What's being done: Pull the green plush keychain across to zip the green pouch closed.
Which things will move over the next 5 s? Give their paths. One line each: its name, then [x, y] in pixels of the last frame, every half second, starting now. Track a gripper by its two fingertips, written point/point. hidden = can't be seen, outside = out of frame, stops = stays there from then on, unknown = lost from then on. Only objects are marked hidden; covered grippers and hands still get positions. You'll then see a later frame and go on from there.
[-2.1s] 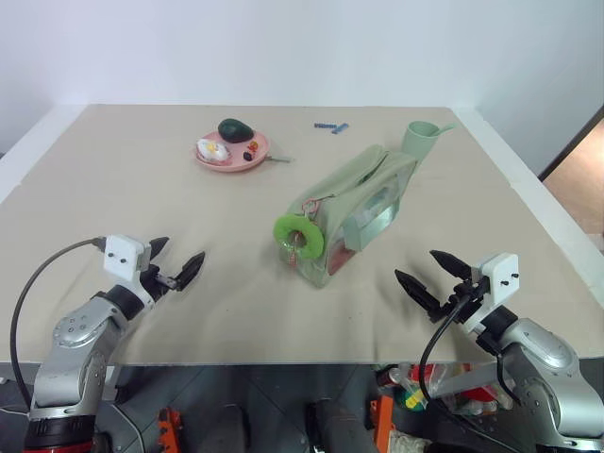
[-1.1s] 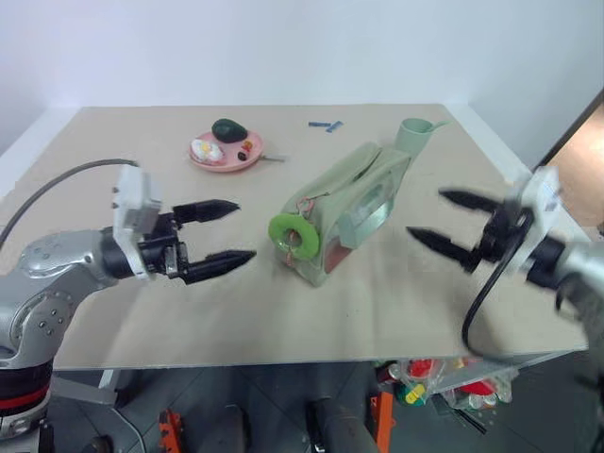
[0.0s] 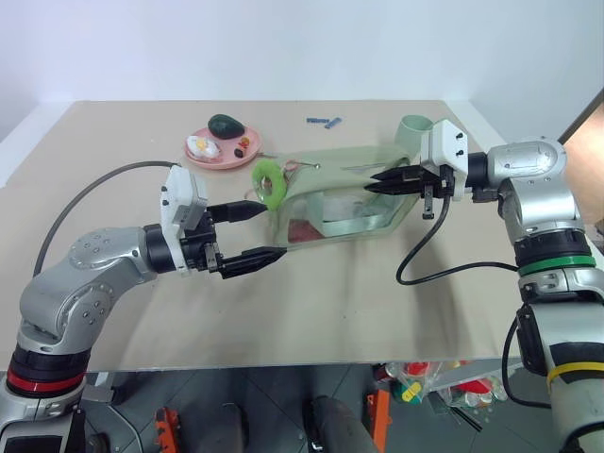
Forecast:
green zip pouch: [342, 197] [343, 215] [343, 223] [344, 223] [341, 223] [318, 220] [299, 221] stops
green plush keychain: [269, 183] [259, 199] [257, 212] [257, 214] [254, 214] [232, 204] [215, 193] [216, 191] [217, 190] [215, 184] [213, 176]
left gripper: [268, 207]/[287, 250] [266, 206]/[285, 246] [272, 206]/[291, 246] [277, 206]/[296, 247] [279, 204]/[298, 246] [247, 193]/[274, 228] [201, 190]/[234, 208] [193, 200]/[217, 204] [213, 203]/[220, 204] [211, 190]/[214, 192] [207, 178]/[210, 181]
right gripper: [370, 177]/[363, 188] [365, 178]/[359, 191] [365, 171]/[359, 200] [399, 175]/[390, 195] [413, 190]/[404, 202] [394, 196]/[385, 205] [375, 206]/[365, 216] [376, 211]/[366, 219] [378, 212]/[368, 221] stops

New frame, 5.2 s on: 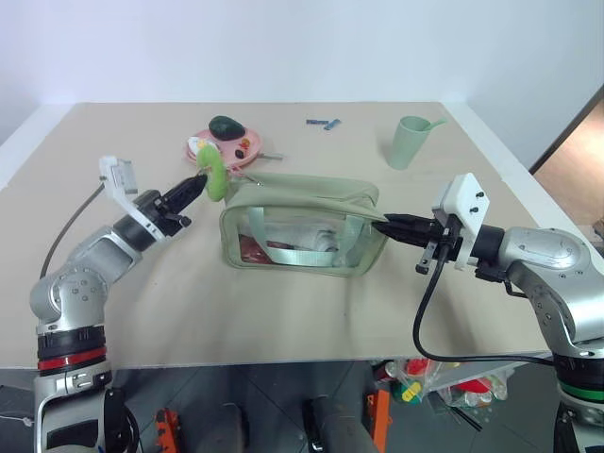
green zip pouch: [303, 224] [302, 224] [301, 225] [301, 225] [303, 222] [306, 221] [309, 221] [313, 219] [321, 215] stops
green plush keychain: [212, 173] [263, 171] [285, 181] [275, 177] [273, 170] [274, 168] [277, 167] [276, 160] [362, 163] [427, 212] [403, 250]
left gripper: [205, 174]/[208, 176] [253, 167]/[256, 170] [264, 173]/[277, 191] [226, 193]/[250, 223] [227, 199]/[238, 208] [231, 200]/[238, 203] [234, 201]/[241, 204] [240, 197]/[246, 200] [247, 193]/[252, 195] [252, 193]/[257, 195] [249, 193]/[259, 198]
right gripper: [381, 215]/[371, 223] [380, 216]/[370, 224] [379, 215]/[368, 224] [379, 214]/[369, 224] [379, 217]/[364, 238] [342, 195]/[328, 219] [294, 167]/[284, 191] [273, 157]/[267, 173] [361, 160]/[356, 168] [427, 203]/[421, 210] [416, 219]/[403, 230]

